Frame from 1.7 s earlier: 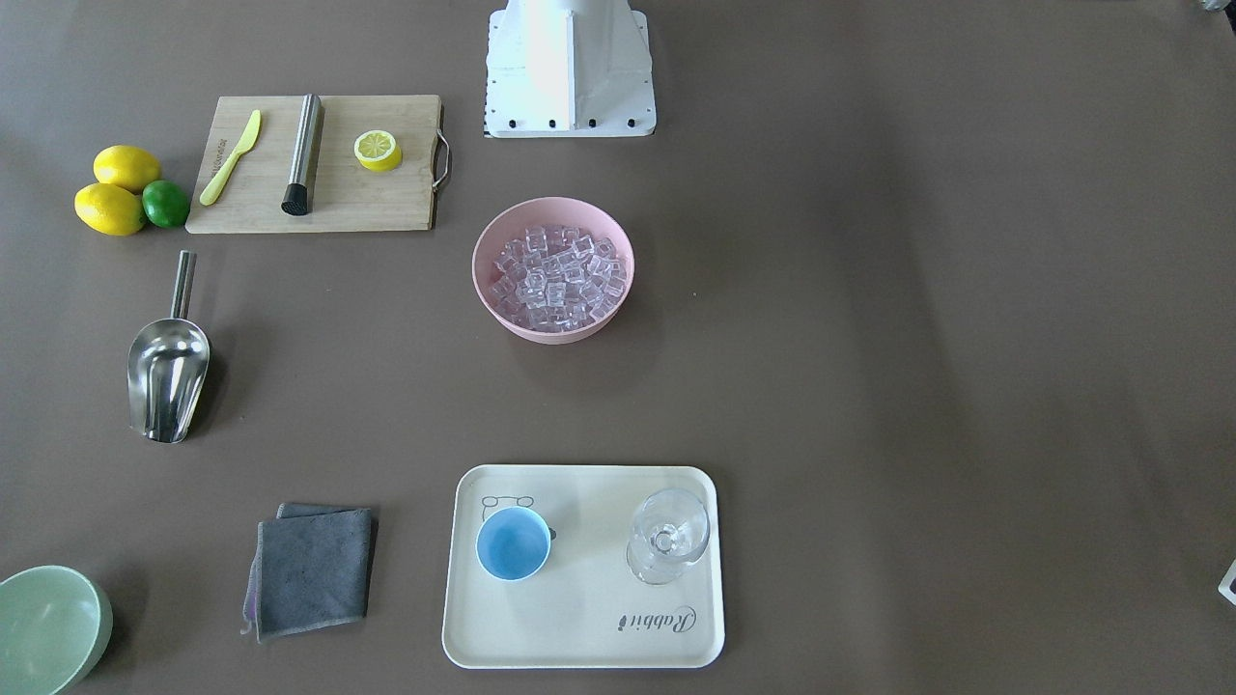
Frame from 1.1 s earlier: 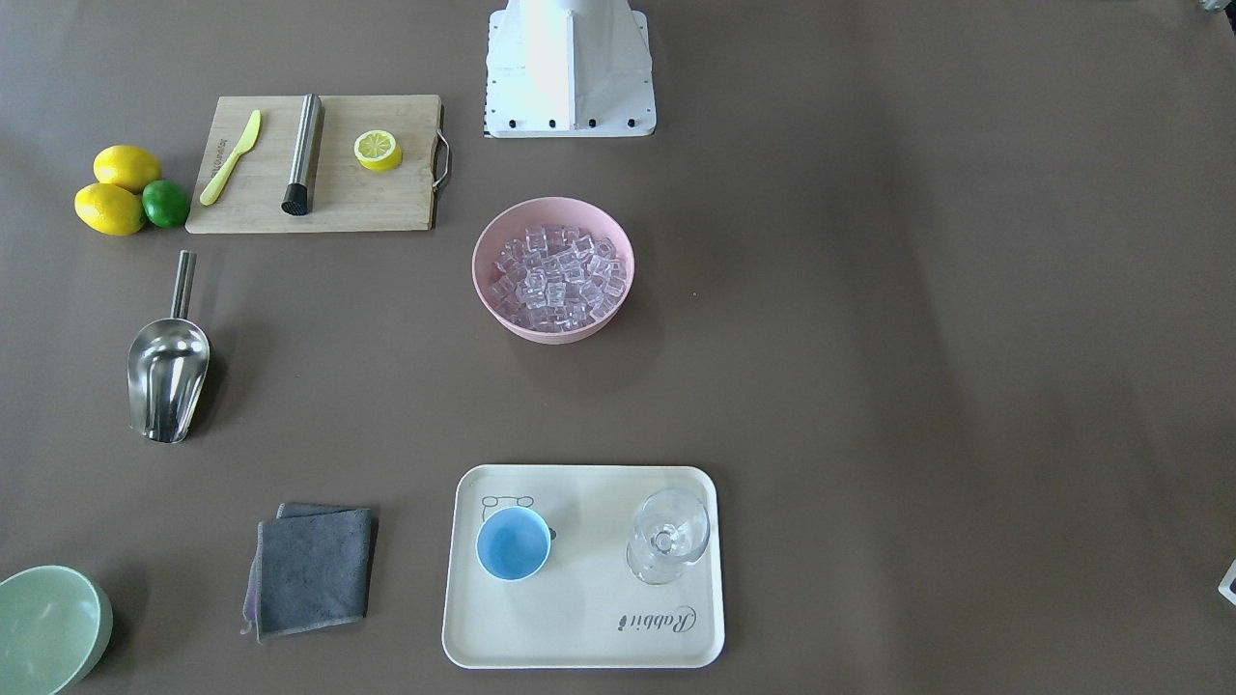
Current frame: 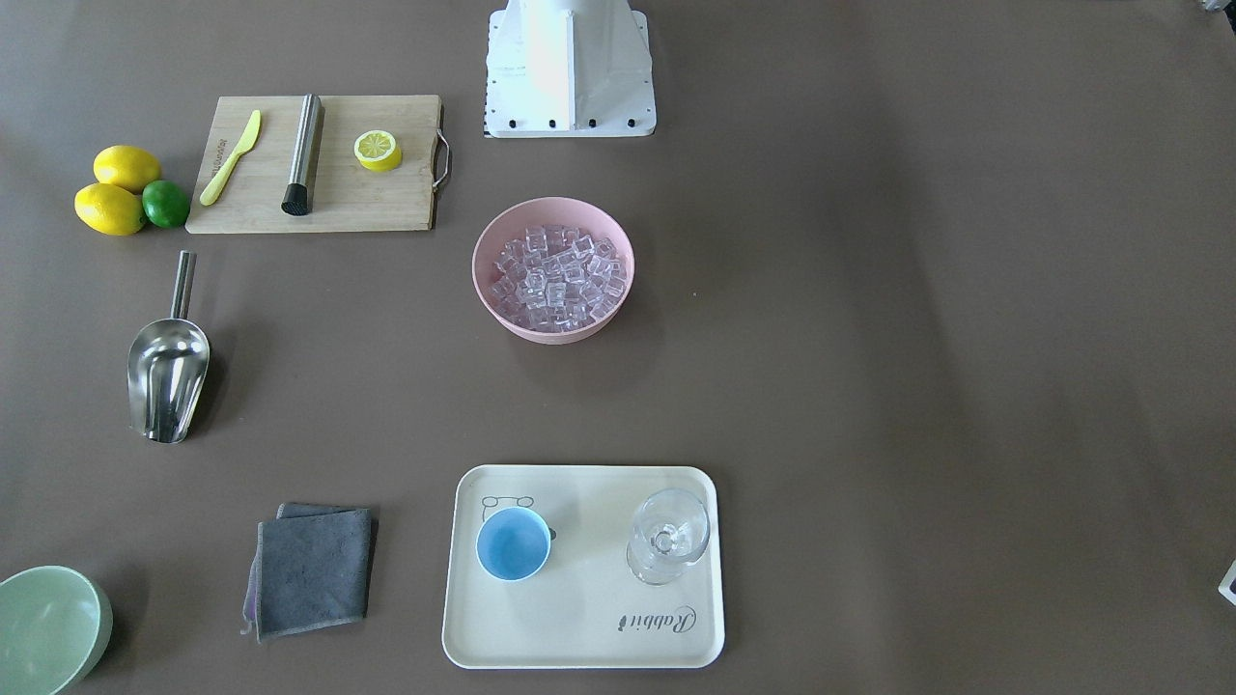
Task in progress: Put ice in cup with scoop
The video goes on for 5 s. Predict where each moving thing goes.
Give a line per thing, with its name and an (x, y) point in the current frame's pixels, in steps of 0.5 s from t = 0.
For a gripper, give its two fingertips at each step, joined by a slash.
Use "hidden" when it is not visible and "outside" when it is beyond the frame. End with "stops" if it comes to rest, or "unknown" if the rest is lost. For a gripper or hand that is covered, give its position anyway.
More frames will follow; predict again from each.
metal scoop: (170, 361) (170, 361) (170, 361) (170, 361) (170, 361) (171, 357) (174, 340) (178, 322) (241, 287) (307, 259) (335, 253)
robot's left gripper: outside (1189, 305)/(1123, 283) (991, 335)/(940, 293) (886, 311)/(849, 258) (808, 272)/(789, 213) (769, 254)/(761, 199) (746, 286)/(732, 236) (694, 300)/(683, 250) (664, 313)/(655, 261) (654, 325)/(644, 273) (638, 327)/(629, 273)
robot's right gripper: outside (53, 288)/outside (159, 279)/(87, 287) (198, 281)/(128, 290) (209, 289)/(142, 297) (195, 298)/(170, 301) (190, 282)/(174, 285) (176, 252)/(159, 258) (203, 249)/(186, 259) (232, 220)/(223, 234) (229, 220)/(228, 235)

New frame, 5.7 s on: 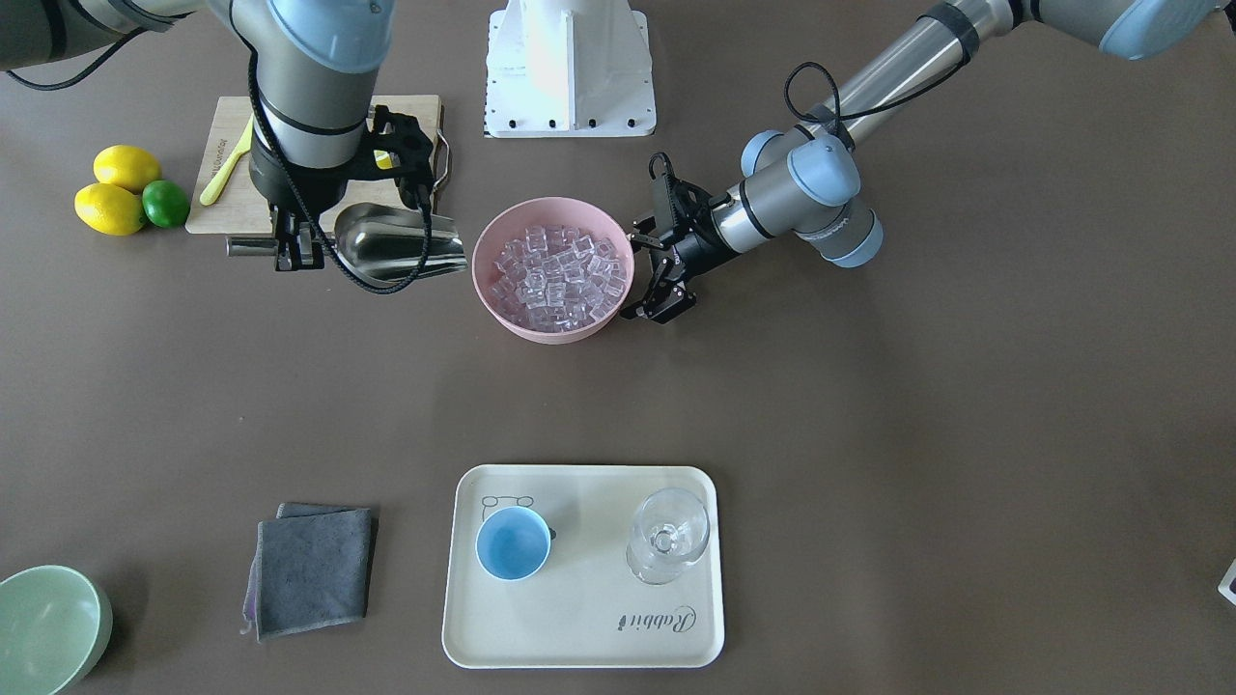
metal scoop: (373, 243) (392, 244) (411, 245) (423, 244) (423, 239) (433, 241) (447, 245) (460, 252) (473, 259) stops
robot's right gripper: (283, 250)/(286, 266) (326, 242)/(329, 259) (330, 216)/(331, 233) (337, 221)/(336, 239) (347, 213)/(346, 230) (359, 214)/(357, 231) (375, 219)/(374, 236) (385, 231)/(384, 247) (398, 236)/(397, 252) (408, 243)/(407, 259) (409, 244)/(407, 259)

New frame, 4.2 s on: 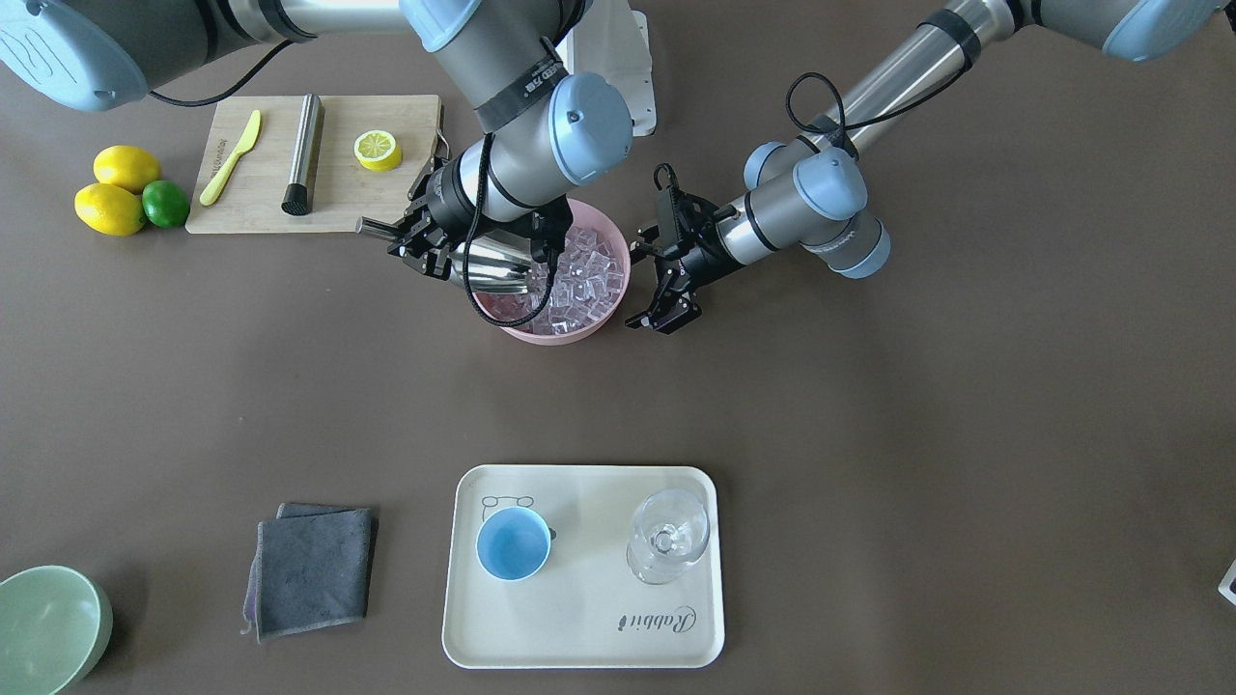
metal scoop: (473, 259) (479, 260) (486, 261) (494, 264) (502, 269) (510, 273) (520, 274) (525, 275) (530, 275) (530, 273) (516, 263)
pink bowl of ice: (550, 270) (554, 276) (558, 281) (559, 281) (562, 281) (565, 283) (571, 285) (570, 291) (567, 297) stops
clear ice cube: (539, 280) (546, 285) (553, 291) (561, 295) (566, 298) (572, 300) (584, 301) (589, 303) (593, 305) (594, 304) (580, 295)
robot's right gripper: (405, 241)/(403, 257) (408, 244)/(406, 259) (414, 243)/(411, 258) (418, 244)/(415, 258) (422, 249)/(418, 263) (437, 251)/(432, 265) (456, 251)/(450, 264) (458, 250)/(452, 263) (462, 255)/(456, 268) (453, 248)/(447, 260) (443, 236)/(435, 248)

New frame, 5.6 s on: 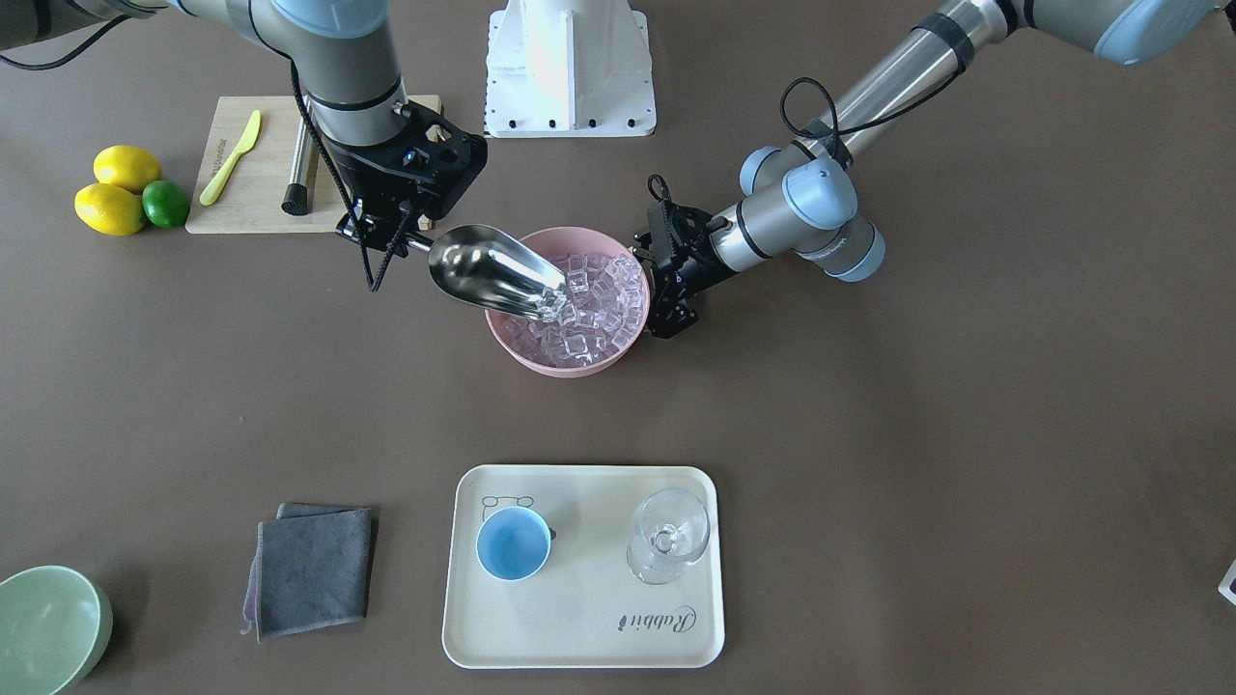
metal scoop: (481, 265) (455, 302) (429, 339) (406, 375) (418, 403) (432, 429) (454, 446) (451, 443) (441, 438) (392, 425) (234, 389)
clear ice cube: (550, 303) (497, 322) (443, 341) (395, 361) (409, 384) (419, 402) hidden hidden hidden (516, 546) (516, 546)
robot's left gripper: (636, 334)/(626, 279) (676, 324)/(664, 266) (741, 300)/(718, 242) (804, 325)/(766, 274) (899, 357)/(846, 315) (1009, 356)/(946, 320) (1155, 305)/(1086, 283) outside/(1181, 248) outside/(1204, 242) stops
robot's right gripper: (411, 245)/(401, 257) (414, 265)/(401, 278) (389, 286)/(373, 299) (366, 322)/(350, 334) (386, 337)/(369, 348) (395, 341)/(378, 350) (407, 347)/(389, 357) (391, 335)/(372, 346) (381, 328)/(363, 339) (305, 332)/(284, 343) (177, 283)/(154, 290)

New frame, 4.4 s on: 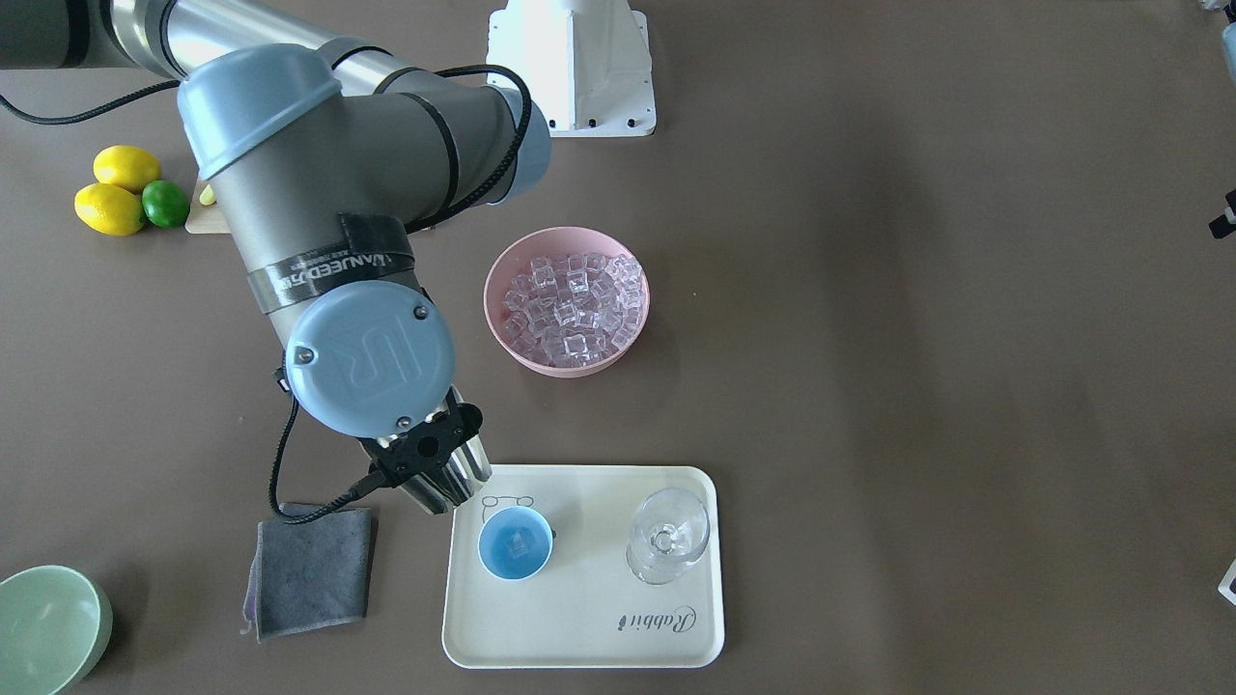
metal scoop: (431, 434) (273, 398) (170, 376) (148, 376) (125, 376) (143, 368) (175, 357) (203, 347) stops
robot's right gripper: (335, 332)/(316, 344) (204, 302)/(181, 310) (125, 247)/(101, 250) (128, 258)/(107, 258) (178, 304)/(161, 302) (207, 293)/(190, 291) (226, 281)/(210, 279) (240, 281)/(207, 277) (219, 295)/(148, 287) outside outside

